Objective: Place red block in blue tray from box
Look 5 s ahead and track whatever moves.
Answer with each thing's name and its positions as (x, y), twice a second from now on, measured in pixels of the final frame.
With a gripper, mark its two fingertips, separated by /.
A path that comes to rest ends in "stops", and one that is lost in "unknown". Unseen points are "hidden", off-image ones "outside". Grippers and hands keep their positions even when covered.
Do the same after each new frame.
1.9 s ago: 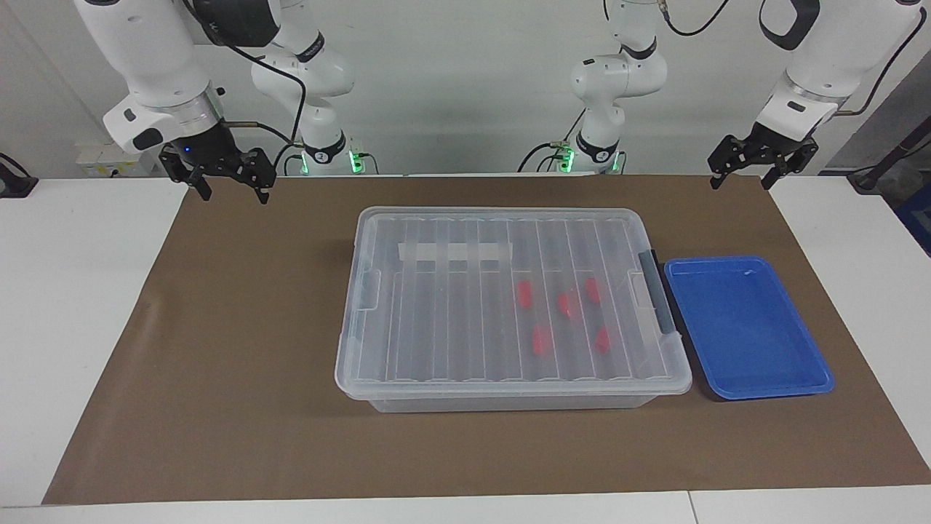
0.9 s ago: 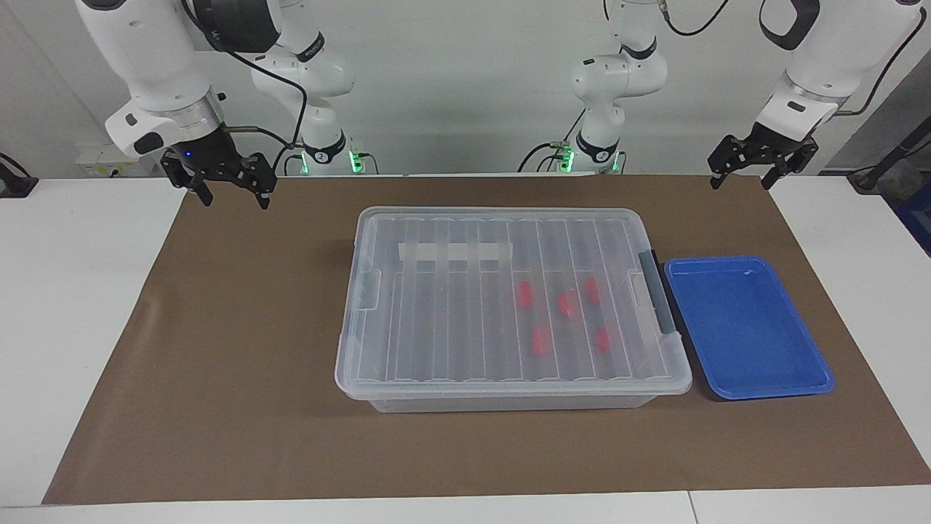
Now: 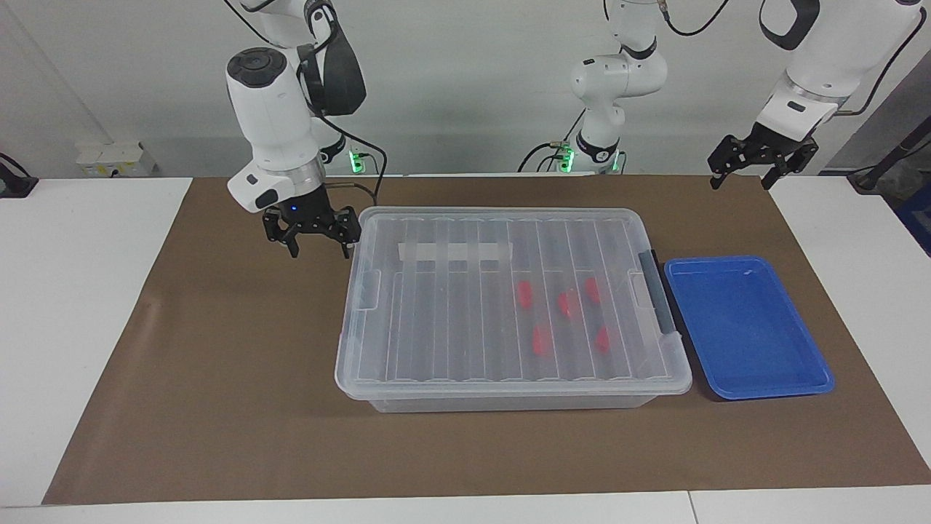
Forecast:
clear plastic lid: (506, 295) (506, 295) (506, 295) (482, 295) (450, 295) (413, 295) (387, 294) stops
robot's left gripper: (717, 185)/(765, 186) (717, 185)/(765, 186) (717, 185)/(765, 186) (718, 185)/(765, 185) (718, 185)/(765, 185) (717, 185)/(764, 186) (715, 185)/(763, 186) (715, 185)/(763, 186) (715, 185)/(763, 186) (701, 201)/(745, 194) (607, 242)/(648, 231)
robot's right gripper: (297, 255)/(346, 256) (315, 272)/(362, 272) (317, 277)/(363, 278) (287, 284)/(334, 283) (247, 291)/(296, 285) (206, 294)/(256, 284) (185, 294)/(236, 282) (194, 279)/(245, 267) (200, 230)/(251, 229) (192, 208)/(244, 212) (196, 200)/(249, 204)

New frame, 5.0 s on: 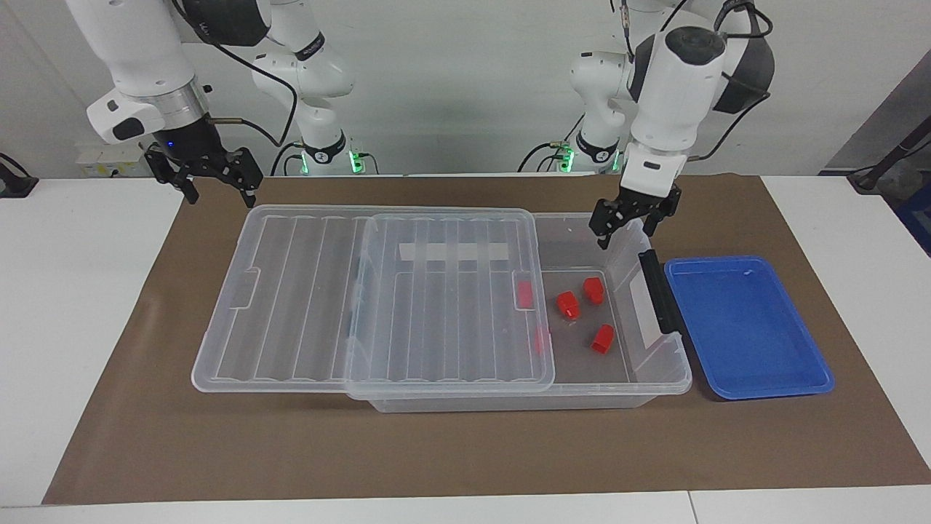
red block: (567, 304) (567, 304) (569, 307) (570, 308) (570, 309) (570, 309) (577, 301) (604, 269) (680, 240) (745, 241) (758, 269)
robot's left gripper: (607, 243)/(648, 231) (581, 310)/(619, 298) (551, 318)/(586, 305) (550, 316)/(582, 302) (550, 314)/(582, 301) (560, 311)/(572, 306) (564, 308)/(576, 303) (591, 272)/(605, 266) (672, 239)/(687, 235) (762, 240)/(778, 239) (751, 281)/(766, 280)
robot's right gripper: (196, 200)/(249, 204) (198, 198)/(251, 202) (198, 198)/(251, 201) (192, 189)/(246, 193) (195, 189)/(248, 193) (194, 189)/(247, 194) (194, 189)/(247, 194) (194, 189)/(247, 194) (194, 189)/(247, 194) (193, 189)/(246, 194) (177, 220)/(213, 225)

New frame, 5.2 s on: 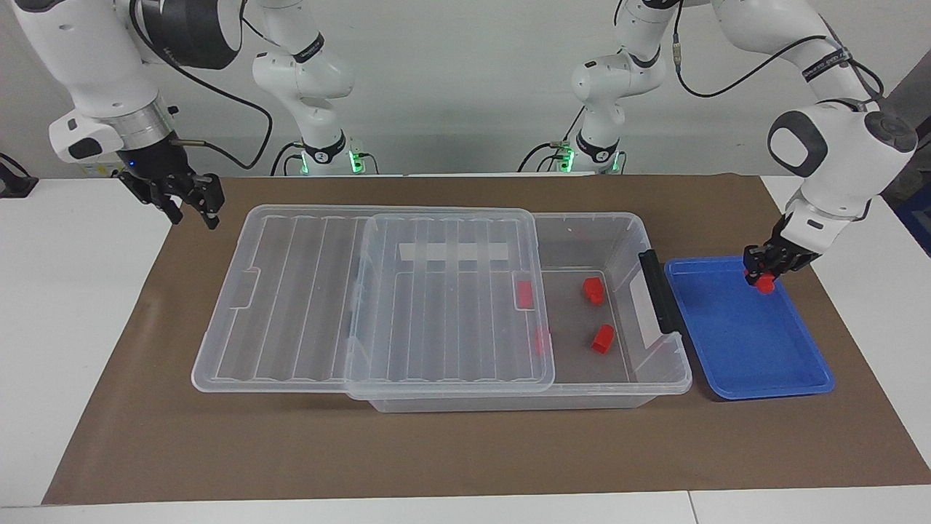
clear plastic lid: (381, 294) (381, 294) (381, 294) (383, 294) (389, 294) (422, 294) (461, 294) (492, 294) stops
red block: (764, 281) (740, 303) (732, 309) (725, 311) stops
robot's left gripper: (742, 292)/(757, 291) (728, 303)/(743, 303) (719, 310)/(733, 310) (712, 312)/(726, 312) (705, 310)/(733, 311) (710, 307)/(744, 308) (737, 243)/(782, 245) (741, 229)/(787, 232) (750, 192)/(799, 196) (761, 176)/(814, 182) (745, 210)/(795, 215)
robot's right gripper: (171, 239)/(200, 244) (178, 284)/(183, 285) (188, 299)/(189, 299) (205, 303)/(206, 303) (225, 305)/(225, 305) (268, 303)/(268, 303) (317, 295)/(318, 295) (330, 291)/(330, 291) (336, 289)/(336, 289) (328, 281)/(328, 281) (254, 262)/(264, 262)

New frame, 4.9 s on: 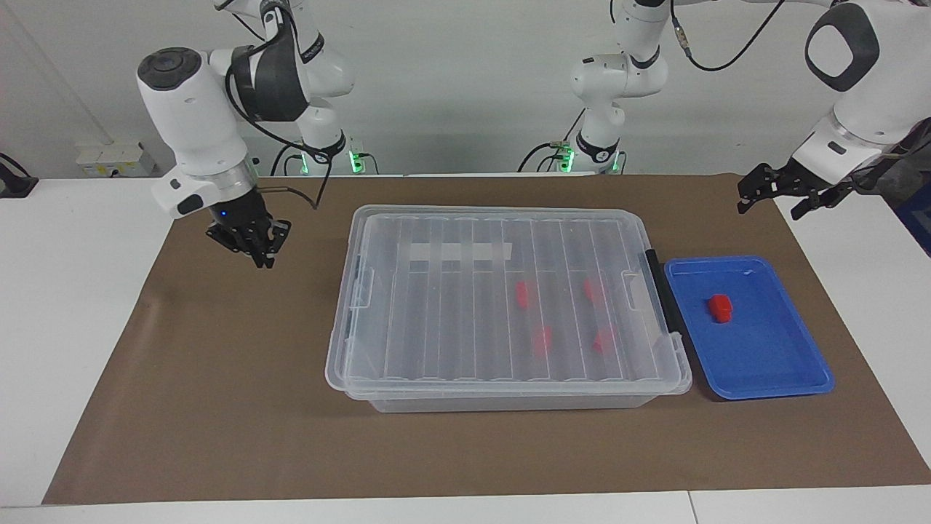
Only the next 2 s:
robot's right gripper: (265, 264)/(270, 265) (205, 228)/(250, 233) (203, 199)/(255, 205) (218, 202)/(269, 209) (224, 203)/(275, 210)

